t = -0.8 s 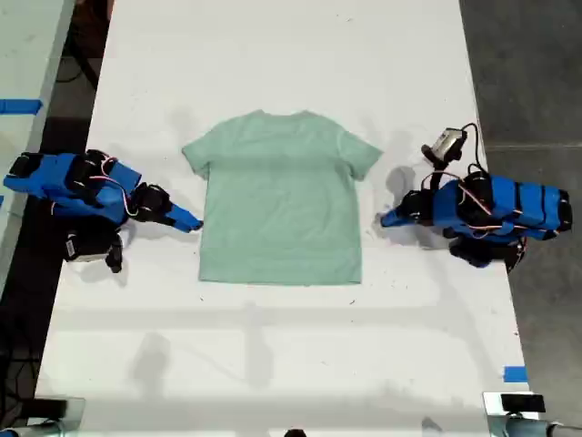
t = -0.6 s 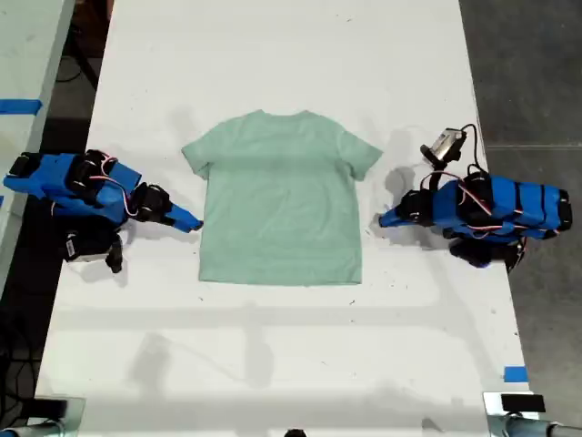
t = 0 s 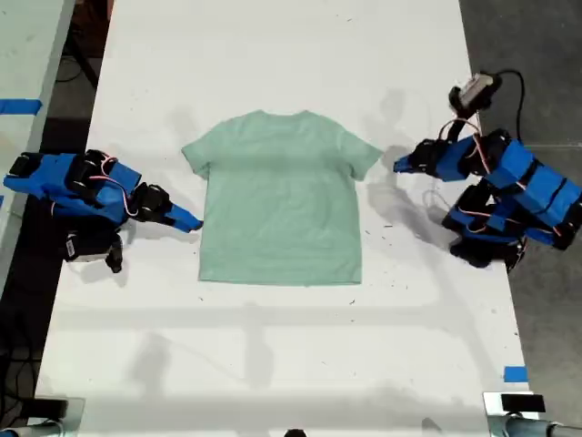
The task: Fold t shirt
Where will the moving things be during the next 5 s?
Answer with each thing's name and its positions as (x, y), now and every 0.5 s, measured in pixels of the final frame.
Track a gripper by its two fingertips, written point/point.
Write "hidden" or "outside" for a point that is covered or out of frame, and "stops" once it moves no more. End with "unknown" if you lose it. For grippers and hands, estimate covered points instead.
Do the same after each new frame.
robot's right gripper: (398, 168)/(401, 170) (388, 149)/(401, 155) (374, 150)/(377, 151) (305, 159)/(307, 159) (287, 168)/(290, 168) (348, 171)/(349, 171) (392, 212)/(392, 212) stops

